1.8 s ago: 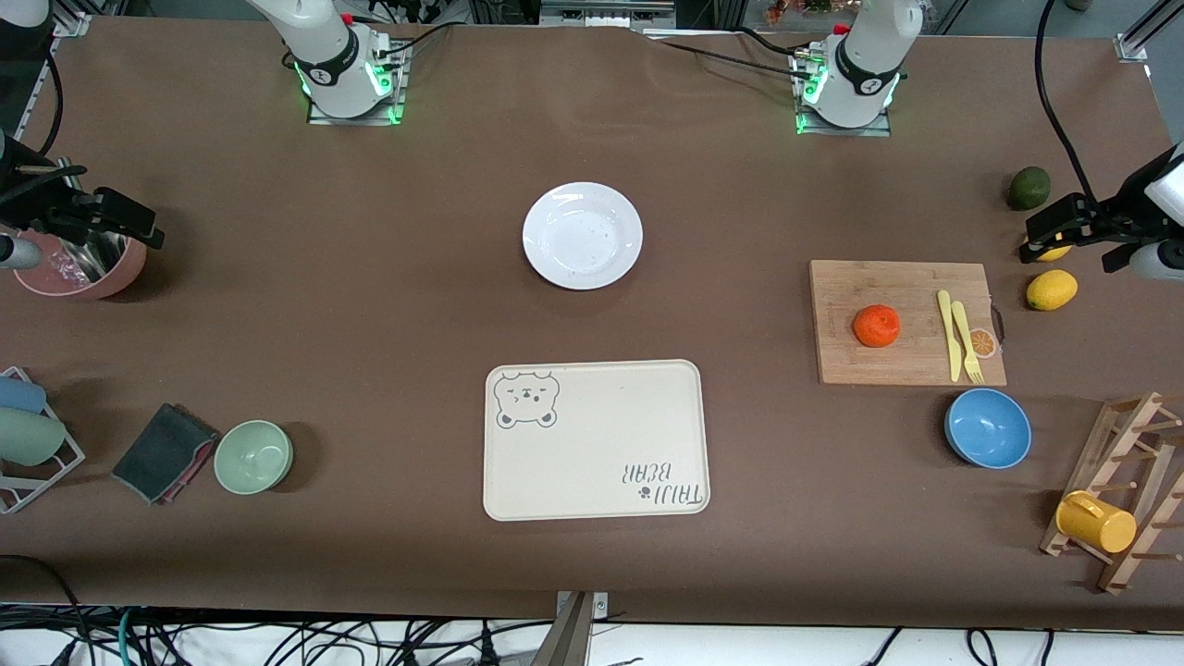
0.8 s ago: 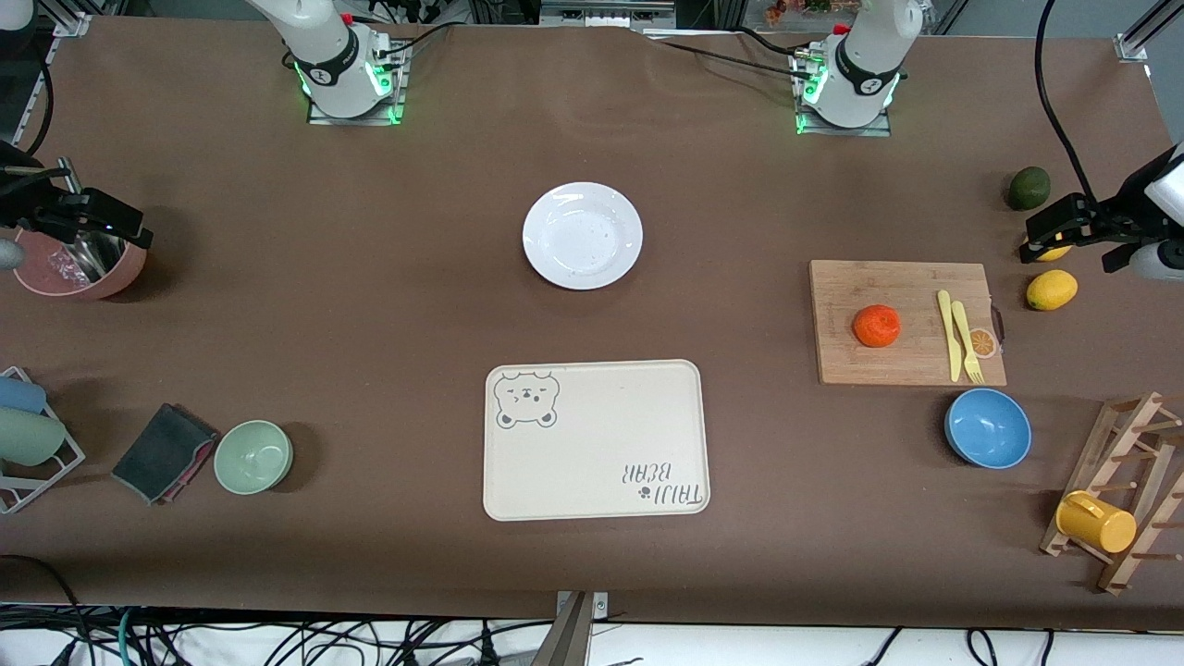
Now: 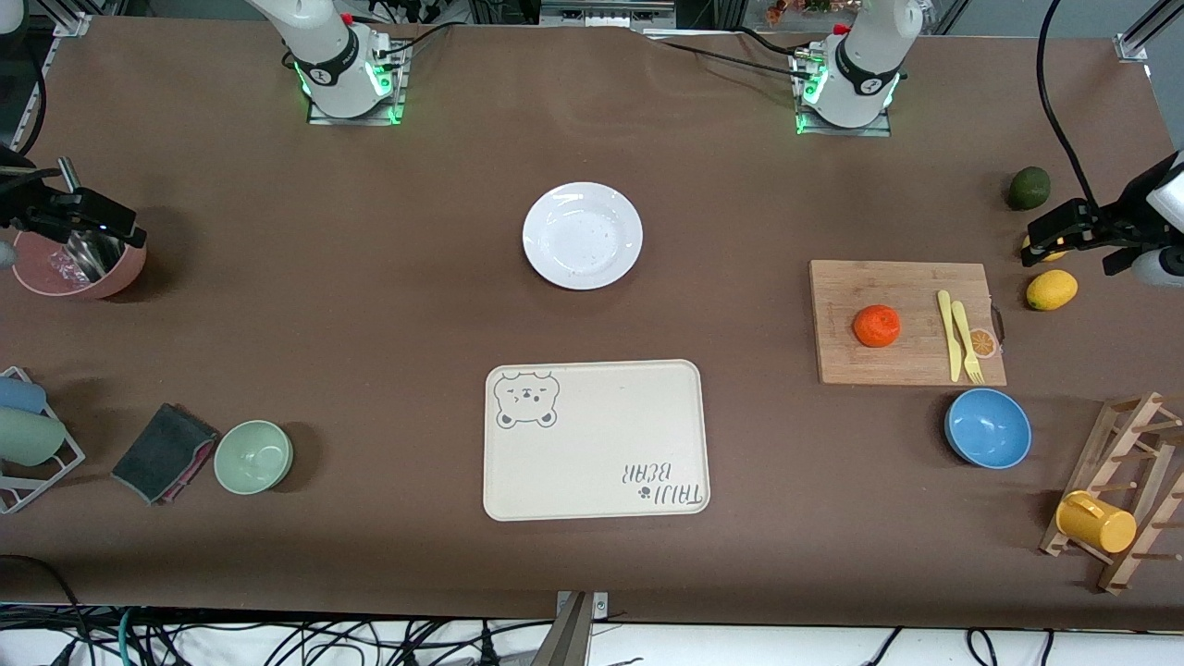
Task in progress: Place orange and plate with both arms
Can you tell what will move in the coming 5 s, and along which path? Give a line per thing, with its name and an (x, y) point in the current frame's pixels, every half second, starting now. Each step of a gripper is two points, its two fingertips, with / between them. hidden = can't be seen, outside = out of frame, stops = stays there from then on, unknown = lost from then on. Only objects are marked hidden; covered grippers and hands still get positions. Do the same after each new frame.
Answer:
orange: (877, 326) (877, 326) (877, 326) (877, 326) (877, 326) (877, 326) (877, 326) (875, 326) (851, 326) (813, 317) (730, 281)
robot's left gripper: (1026, 259)/(1102, 267) (996, 274)/(1065, 282) (937, 293)/(997, 302) (890, 310)/(941, 317) (873, 309)/(921, 315) (867, 313)/(915, 318) (858, 315)/(904, 319) (855, 317)/(900, 321) (853, 319)/(887, 321) (789, 313)/(823, 313) (703, 272)/(739, 264)

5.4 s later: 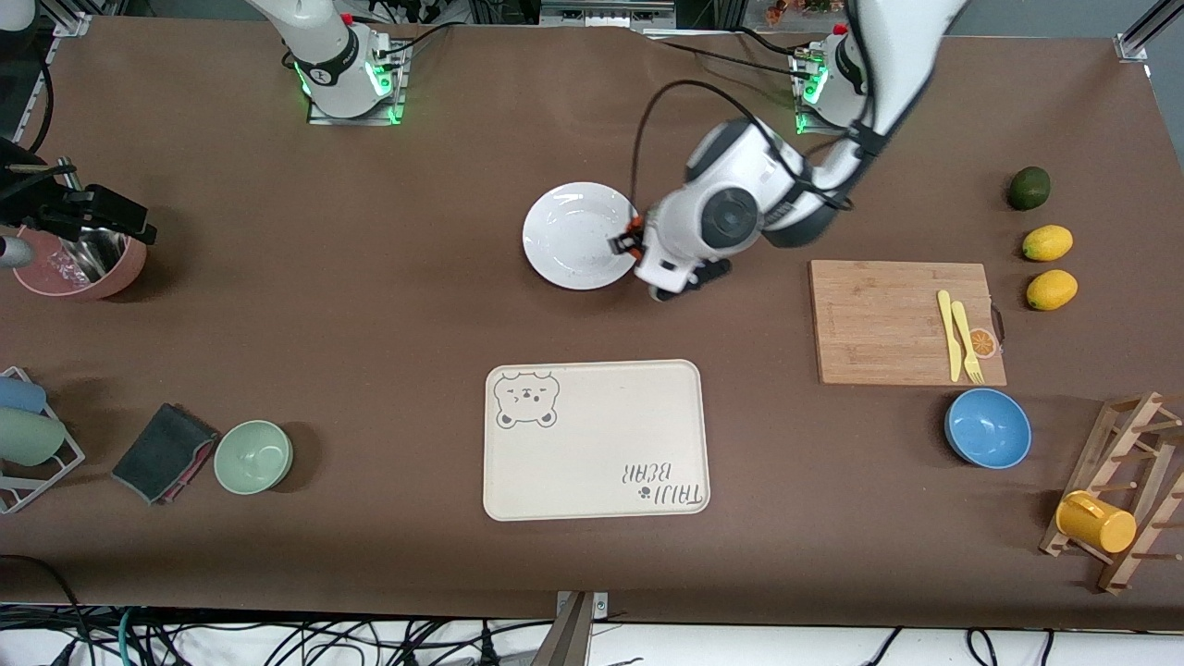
orange: (644, 237) (586, 218) (581, 235) stops
robot's left gripper: (624, 239)/(659, 225) (566, 218)/(598, 202) (562, 231)/(591, 215) (553, 240)/(591, 217) (595, 251)/(640, 224) (723, 299)/(774, 278) (872, 344)/(927, 330) (949, 361)/(1003, 346) (988, 353)/(1043, 338) (984, 340)/(1044, 327) (1001, 296)/(1068, 284)
robot's right gripper: (81, 234)/(150, 237) (81, 234)/(150, 237) (81, 234)/(149, 237) (81, 234)/(150, 237) (81, 234)/(150, 236) (82, 234)/(150, 236) (82, 234)/(150, 236) (89, 232)/(157, 234) (210, 198)/(265, 189) (384, 225)/(423, 214) (504, 239)/(535, 228)

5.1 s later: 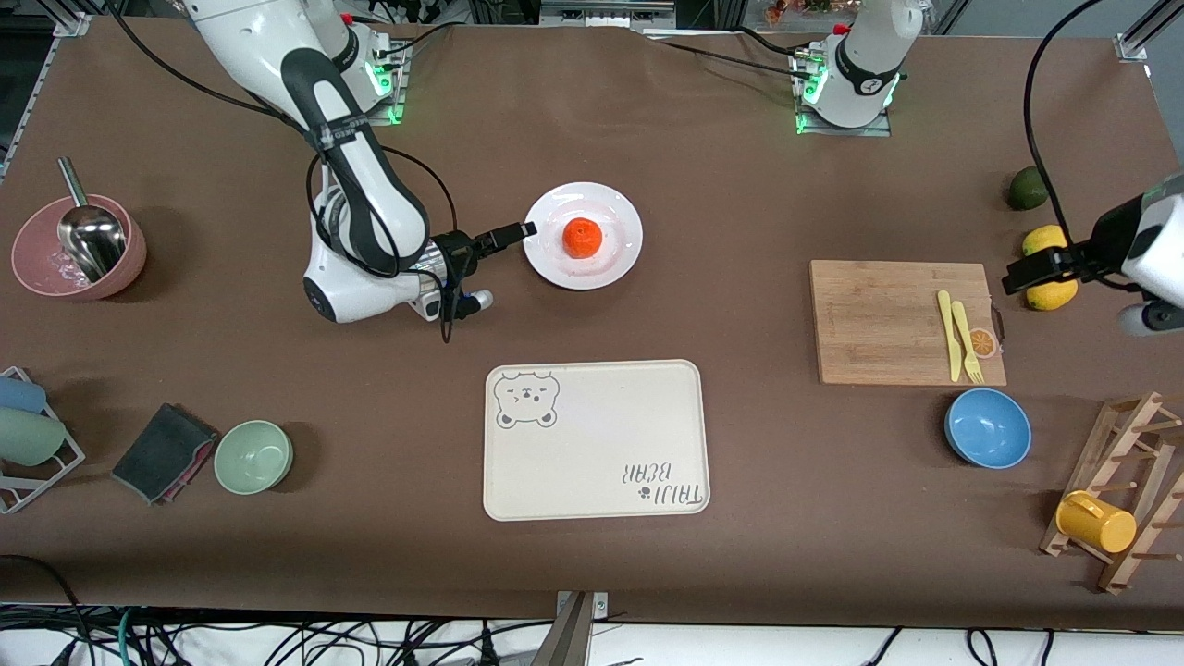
orange: (581, 237) (581, 237) (582, 239) (588, 250) (594, 261) (600, 301) (604, 383) (607, 440) (609, 443) stops
white plate: (583, 235) (583, 235) (584, 237) (589, 247) (595, 257) (600, 296) (604, 376) (608, 431) (610, 435) stops
robot's left gripper: (1008, 284)/(1078, 274) (1022, 257)/(1097, 257) (1013, 256)/(1087, 258) (1012, 256)/(1086, 258) (1007, 258)/(1080, 260) (999, 258)/(1072, 261) stops
robot's right gripper: (508, 240)/(535, 226) (522, 248)/(542, 228) (535, 249)/(553, 232) (546, 243)/(548, 241) (552, 248)/(553, 247) (553, 299)/(553, 298) (560, 374)/(561, 373) (572, 419)/(573, 419) (576, 419)/(581, 420) (527, 417)/(565, 410) (388, 400)/(442, 381)

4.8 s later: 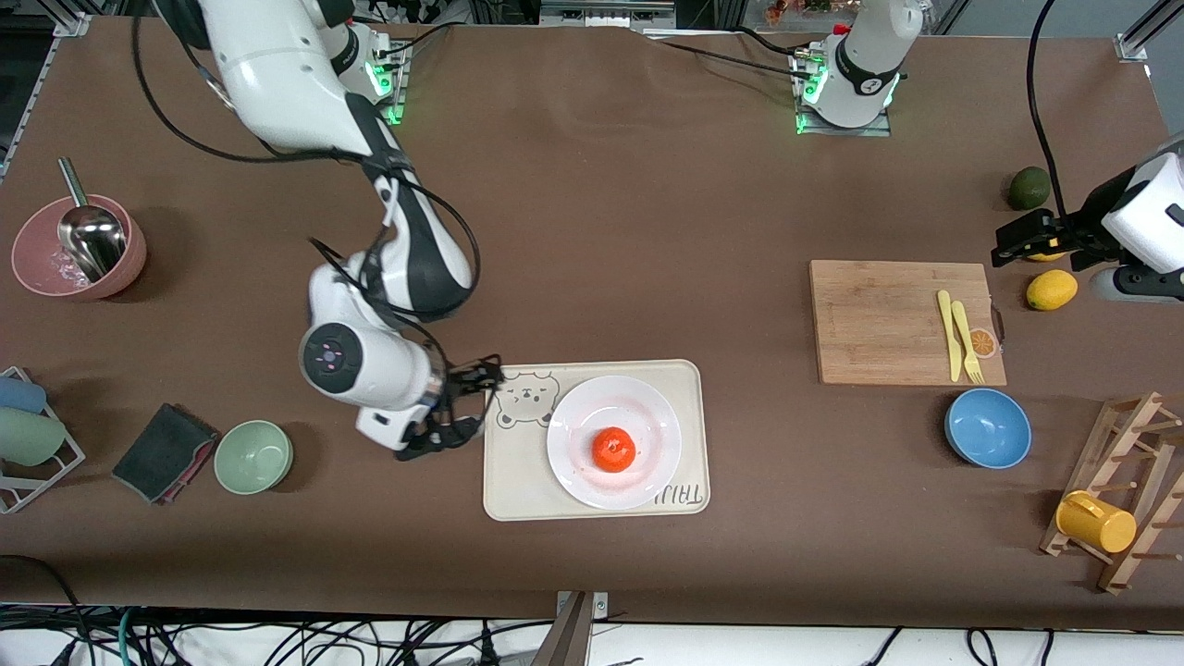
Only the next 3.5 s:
robot's right gripper: (450, 405)/(499, 387) (254, 342)/(321, 327) (135, 240)/(209, 231) (141, 244)/(207, 235) (111, 215)/(180, 209) (97, 202)/(172, 196) (106, 211)/(178, 206) (108, 212)/(181, 206)

